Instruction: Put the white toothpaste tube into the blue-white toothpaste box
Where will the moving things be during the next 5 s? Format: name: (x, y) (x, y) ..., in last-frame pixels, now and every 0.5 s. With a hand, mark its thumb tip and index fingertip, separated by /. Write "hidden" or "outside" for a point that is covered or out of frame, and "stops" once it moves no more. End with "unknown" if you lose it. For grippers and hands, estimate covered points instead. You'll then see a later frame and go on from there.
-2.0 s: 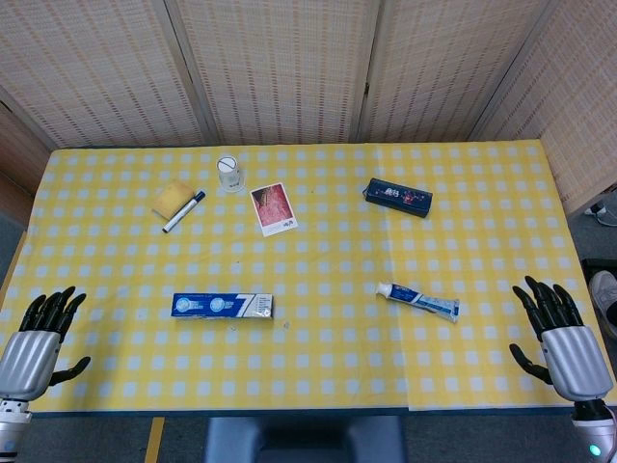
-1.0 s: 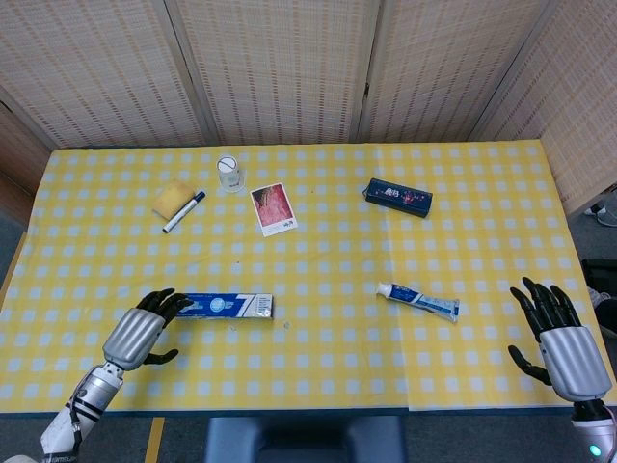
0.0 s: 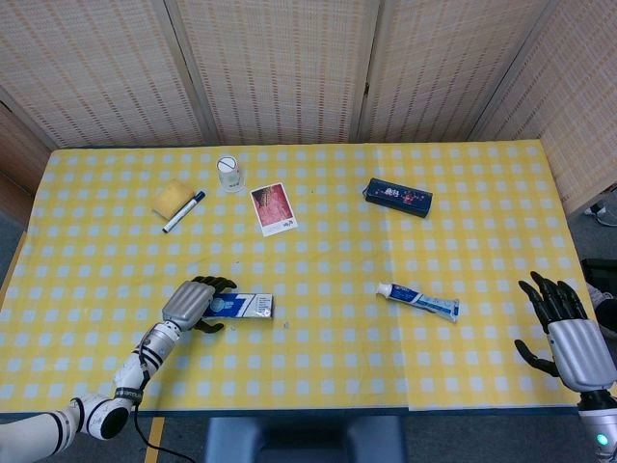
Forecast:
blue-white toothpaste box: (223, 306) (223, 306) (224, 308) (227, 315) (223, 320) (201, 308) (186, 299) (175, 292) (169, 288) (165, 284) (163, 282)
white and blue toothpaste tube: (418, 301) (418, 301) (418, 301) (418, 301) (418, 301) (418, 301) (418, 301) (418, 301) (415, 300) (407, 296) (395, 284)
left robot hand: (224, 326)/(236, 287) (236, 321)/(245, 291) (242, 320)/(247, 290) (246, 327)/(251, 297) (242, 334)/(249, 302) (222, 319)/(225, 289) (207, 311)/(210, 280) (195, 303)/(196, 272) (188, 298)/(188, 268) (185, 295)/(183, 264) (182, 293)/(179, 262)
right robot hand: (517, 341)/(520, 282) (520, 339)/(524, 280) (521, 339)/(526, 280) (489, 336)/(488, 282) (439, 323)/(429, 281) (416, 312)/(409, 278) (407, 308)/(402, 277) (398, 305)/(393, 279) (392, 302)/(389, 282) (386, 298)/(385, 278) (383, 287)/(385, 267)

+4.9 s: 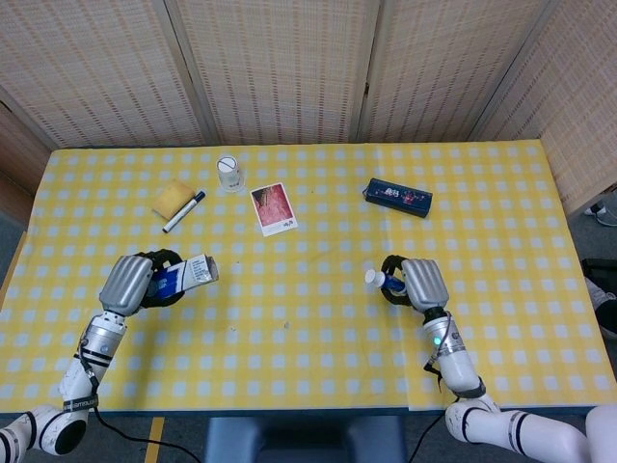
blue-white toothpaste box: (164, 282) (162, 283) (180, 300) (211, 322) (237, 332) (254, 334) (259, 334) (263, 336) (264, 331) (259, 319) (256, 312)
white and blue toothpaste tube: (397, 286) (385, 277) (361, 282) (340, 284) (326, 281) (318, 277) (309, 277) (300, 276) (292, 276) stops
left robot hand: (183, 293)/(180, 262) (177, 293)/(175, 262) (196, 308)/(192, 275) (228, 330)/(225, 295) (254, 342)/(249, 304) (269, 344)/(263, 304) (273, 344)/(266, 303) (276, 346)/(268, 304) (276, 339)/(268, 299) (270, 330)/(262, 290) (268, 324)/(261, 286)
right robot hand: (383, 288)/(384, 269) (386, 283)/(389, 259) (369, 286)/(369, 259) (351, 282)/(348, 255) (335, 278)/(331, 250) (326, 275)/(322, 247) (315, 274)/(312, 244) (304, 273)/(304, 241) (296, 273)/(297, 241) stops

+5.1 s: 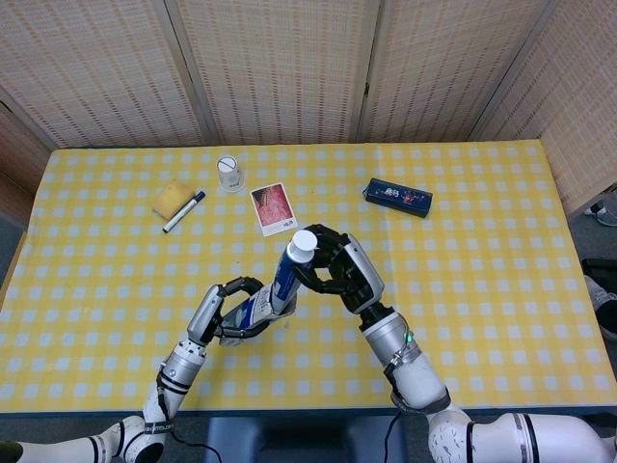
blue-white toothpaste box: (256, 311) (255, 306) (248, 301) (255, 300) (244, 294) (219, 285) (218, 287) (255, 313) (267, 326) stops
white and blue toothpaste tube: (288, 272) (281, 277) (273, 282) (255, 300) (244, 295) (219, 286) (219, 287) hidden hidden hidden hidden
left robot hand: (268, 323)/(262, 286) (266, 317)/(260, 279) (260, 312)/(254, 273) (257, 310)/(247, 267) (245, 307)/(239, 268) (220, 299)/(218, 269) (221, 298)/(223, 269) (246, 327)/(258, 299) (268, 341)/(285, 299) (251, 342)/(270, 283) (163, 315)/(165, 253)
right robot hand: (295, 269)/(297, 238) (288, 273)/(287, 245) (282, 284)/(280, 258) (277, 297)/(268, 258) (316, 277)/(303, 248) (371, 265)/(356, 234) (395, 267)/(380, 233) (408, 269)/(390, 236) (417, 272)/(400, 237) (419, 279)/(415, 235) (457, 291)/(448, 238)

